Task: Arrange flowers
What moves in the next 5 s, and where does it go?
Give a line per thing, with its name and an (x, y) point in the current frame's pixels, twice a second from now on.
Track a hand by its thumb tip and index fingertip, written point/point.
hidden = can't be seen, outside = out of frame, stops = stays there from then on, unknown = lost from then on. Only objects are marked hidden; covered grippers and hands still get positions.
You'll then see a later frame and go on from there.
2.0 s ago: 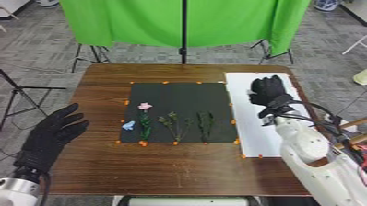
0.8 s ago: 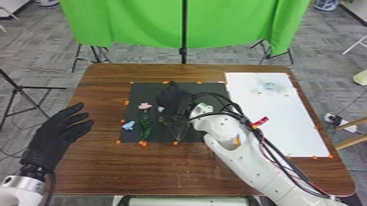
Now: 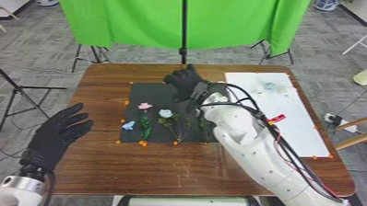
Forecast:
small cream flower head: (257, 92) (257, 92) (257, 92) (257, 92) (252, 92) (196, 105) (186, 109) (185, 113) (185, 116) (184, 120) (184, 120)
right hand: (174, 100)/(165, 81) (255, 80)/(257, 61) (255, 96)/(256, 80) (256, 96)/(256, 83) (249, 95)/(249, 84) (197, 109)/(193, 98) (188, 113)/(183, 101) (223, 105)/(222, 90) (258, 96)/(262, 79) (285, 91)/(293, 74) (277, 97)/(281, 86)

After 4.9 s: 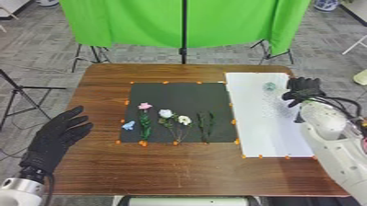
large white flower head: (283, 90) (247, 90) (216, 94) (203, 102) (204, 104) stops
teal flower head: (270, 86) (270, 86) (270, 86) (270, 86) (270, 86) (270, 86) hidden hidden (249, 97) (228, 117) (223, 124)
right hand: (283, 97)/(288, 86) (250, 97)/(250, 84) (220, 99)/(217, 87) (207, 106)/(202, 94) (211, 103)/(208, 88) (227, 92)/(227, 72) (261, 92)/(261, 75) (259, 94)/(257, 83) (250, 101)/(247, 93) (231, 121)/(227, 112) (226, 129)/(221, 118)

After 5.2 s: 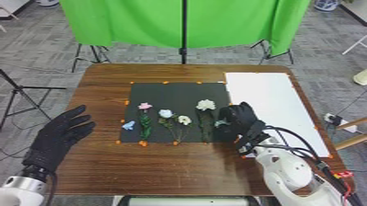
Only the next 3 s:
left hand: (95, 124)/(90, 117) (95, 124)/(90, 117) (95, 125)/(91, 117) (95, 125)/(90, 118) (90, 124)/(85, 117) (85, 122)/(79, 112) (79, 120)/(73, 108)
right hand: (224, 129)/(219, 118) (224, 130)/(220, 118) (225, 130)/(221, 117) (221, 129)/(218, 120) (240, 103)/(236, 86) (250, 107)/(251, 94) (259, 111)/(266, 101)

